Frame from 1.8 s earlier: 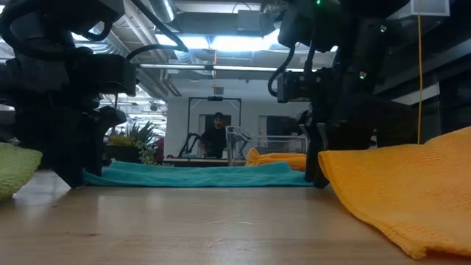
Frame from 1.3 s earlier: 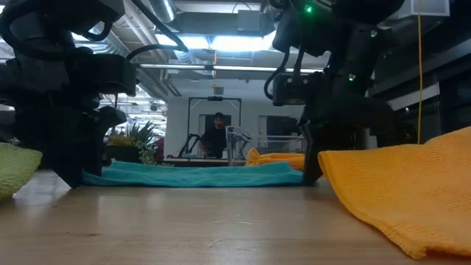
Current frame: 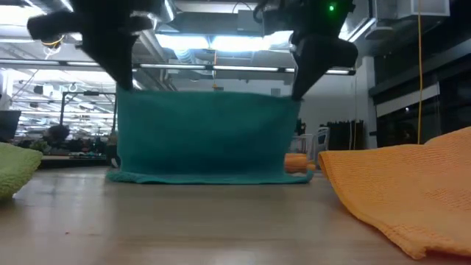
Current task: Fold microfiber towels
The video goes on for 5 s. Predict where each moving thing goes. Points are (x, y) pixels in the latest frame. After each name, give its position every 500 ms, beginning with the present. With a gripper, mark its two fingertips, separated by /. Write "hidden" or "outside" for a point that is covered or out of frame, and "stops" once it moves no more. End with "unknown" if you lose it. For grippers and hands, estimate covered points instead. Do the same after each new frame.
teal microfiber towel: (208, 137) (209, 96) (202, 94) (199, 150) (208, 154) (208, 156) (205, 159) (204, 164) (210, 174) stops
robot's left gripper: (128, 87)/(128, 87) outside outside (133, 100)/(133, 100) (144, 115)/(144, 115) (136, 114)/(136, 114) (137, 114)/(137, 114) (126, 132)/(126, 132) (115, 136)/(106, 136) (116, 82)/(107, 80) (149, 47)/(149, 46)
robot's right gripper: (293, 101)/(293, 101) (303, 21)/(303, 21) outside (267, 113)/(267, 113) (266, 125)/(266, 125) (279, 135)/(279, 135) (294, 142)/(294, 142) (310, 166)/(310, 166) (324, 171)/(318, 167) (265, 150)/(266, 149) (210, 160)/(222, 161)

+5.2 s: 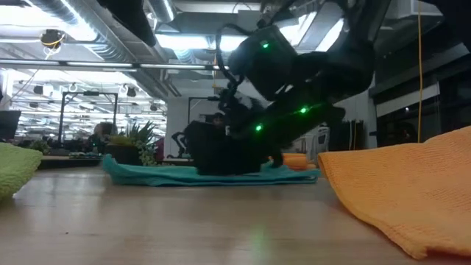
teal microfiber towel: (210, 174) (160, 182) (176, 181) (176, 181) (176, 181) (238, 181) (200, 181) (184, 181) stops
robot's left gripper: (153, 45)/(153, 44) (152, 46)/(153, 45) (151, 63)/(148, 61) (211, 101)/(204, 98) (239, 161)/(230, 163) (251, 186)/(251, 186) (215, 141)/(215, 140) (200, 94)/(195, 83) (153, 122)/(128, 118) (141, 169)/(112, 181) (142, 184)/(114, 202)
robot's right gripper: (198, 176)/(211, 175) (183, 196)/(180, 194) (213, 123)/(207, 130) (314, 81)/(307, 88) (380, 74)/(372, 83) (377, 81)/(370, 87) (367, 77)/(362, 83) (308, 78)/(298, 82) (253, 124)/(244, 120) (234, 192)/(225, 171) (238, 216)/(238, 200)

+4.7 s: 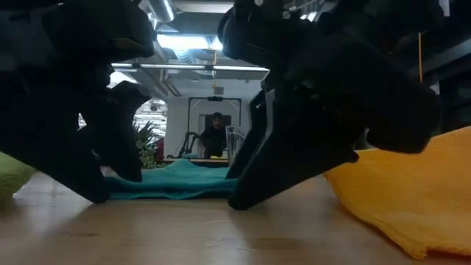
teal microfiber towel: (184, 181) (187, 181) (190, 181) (185, 154) (173, 112) (170, 163) (173, 175) (171, 176) (170, 178) (174, 178) (179, 177)
robot's left gripper: (142, 184)/(115, 201) (141, 196)/(112, 216) (128, 210)/(123, 213) (92, 118)/(92, 118) outside (129, 131)/(129, 131) (149, 155)/(144, 158) (155, 132)/(146, 139) (118, 80)/(113, 79) (120, 72)/(115, 70) (124, 72)/(120, 71)
robot's right gripper: (235, 214)/(231, 190) (239, 216)/(239, 202) (241, 210)/(241, 208) (244, 131)/(244, 131) (236, 44)/(236, 44) (216, 139)/(217, 139) (221, 155)/(222, 154) (226, 136)/(231, 130) (222, 132)/(230, 130) (219, 170)/(229, 168) (233, 171)/(243, 164)

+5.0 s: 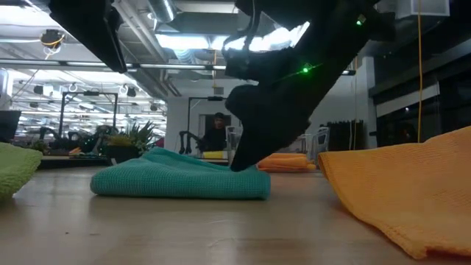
teal microfiber towel: (179, 177) (179, 177) (179, 177) (179, 177) (180, 177) (182, 177) (184, 177) (177, 180) (164, 144) (164, 138) (161, 153)
robot's left gripper: (124, 72)/(120, 71) (126, 74)/(122, 71) (114, 87)/(85, 74) (142, 142)/(117, 139) (133, 159)/(93, 159) (134, 202)/(99, 214) (132, 204)/(110, 212) (110, 212)/(109, 212) (62, 88)/(61, 87) (71, 62)/(71, 62) (103, 87)/(103, 86)
robot's right gripper: (233, 171)/(243, 164) (226, 104)/(234, 106) (252, 146)/(249, 146) (251, 158)/(247, 158) (249, 187)/(245, 181) (262, 203)/(255, 195) (263, 215)/(260, 207) (279, 227)/(278, 227) (301, 143)/(300, 146) (300, 134)/(298, 138) (290, 150)/(289, 153)

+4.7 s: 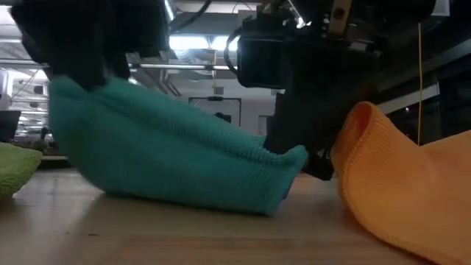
teal microfiber towel: (166, 152) (158, 154) (150, 157) (140, 158) (135, 158) (131, 159) (124, 160) (119, 160) (120, 159) (124, 159) (132, 163)
robot's left gripper: (100, 92)/(100, 92) (82, 82)/(82, 81) (70, 83)/(41, 39) (110, 187)/(92, 175) (86, 199)/(62, 189) (86, 199)/(62, 189) (91, 195)/(67, 183) (90, 195)/(66, 184) (95, 193)/(71, 181) (96, 192)/(73, 181) (107, 191)/(88, 180)
robot's right gripper: (285, 162)/(284, 165) (284, 149)/(284, 152) (282, 155)/(281, 158) (268, 145)/(267, 148) (239, 148)/(240, 149) (229, 155)/(230, 156) (212, 167)/(213, 167) (190, 171)/(197, 173) (181, 126)/(189, 127) (180, 92)/(189, 101) (152, 136)/(167, 140)

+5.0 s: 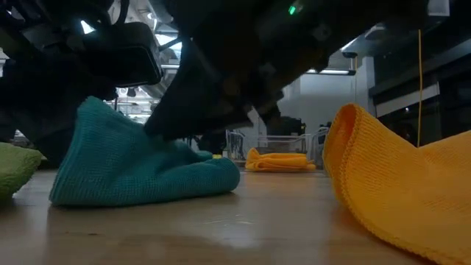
teal microfiber towel: (132, 163) (128, 167) (126, 173) (124, 179) (126, 184) (129, 182) (135, 180) (147, 179) (154, 178) stops
robot's left gripper: (107, 191)/(88, 180) (100, 182)/(83, 166) (114, 70)/(100, 44) (122, 144)/(109, 130) (82, 196)/(65, 192) (80, 179)/(63, 173) (93, 177)/(76, 172) (90, 176)/(73, 172) (111, 132)/(98, 127) (130, 150)/(121, 146) (130, 176)/(123, 175)
robot's right gripper: (152, 136)/(167, 140) (148, 195)/(162, 194) (148, 199)/(163, 199) (137, 192)/(152, 192) (140, 187)/(154, 187) (154, 143)/(167, 144) (197, 189)/(207, 184) (208, 144)/(217, 141) (197, 120)/(195, 118) (172, 138)/(172, 130) (169, 187)/(173, 152)

